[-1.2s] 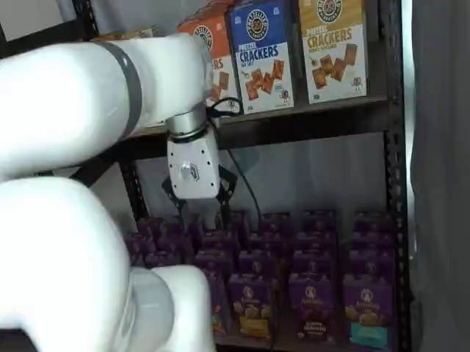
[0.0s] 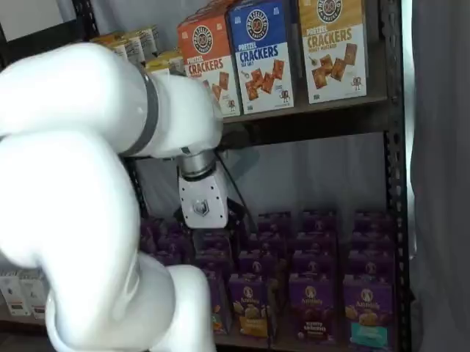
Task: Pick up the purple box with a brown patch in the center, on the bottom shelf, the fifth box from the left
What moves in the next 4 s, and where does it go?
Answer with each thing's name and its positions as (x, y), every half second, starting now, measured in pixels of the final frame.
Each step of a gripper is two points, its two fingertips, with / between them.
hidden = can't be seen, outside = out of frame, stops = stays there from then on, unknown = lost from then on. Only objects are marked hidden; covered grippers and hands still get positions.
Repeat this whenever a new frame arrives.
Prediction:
gripper: (201, 247)/(235, 246) (212, 257)/(244, 257) (230, 254)/(260, 254) (247, 254)/(276, 252) (258, 263)/(287, 261) (267, 272)/(296, 271) (276, 276)/(305, 275) (288, 272)/(316, 271) (297, 271)/(325, 269)

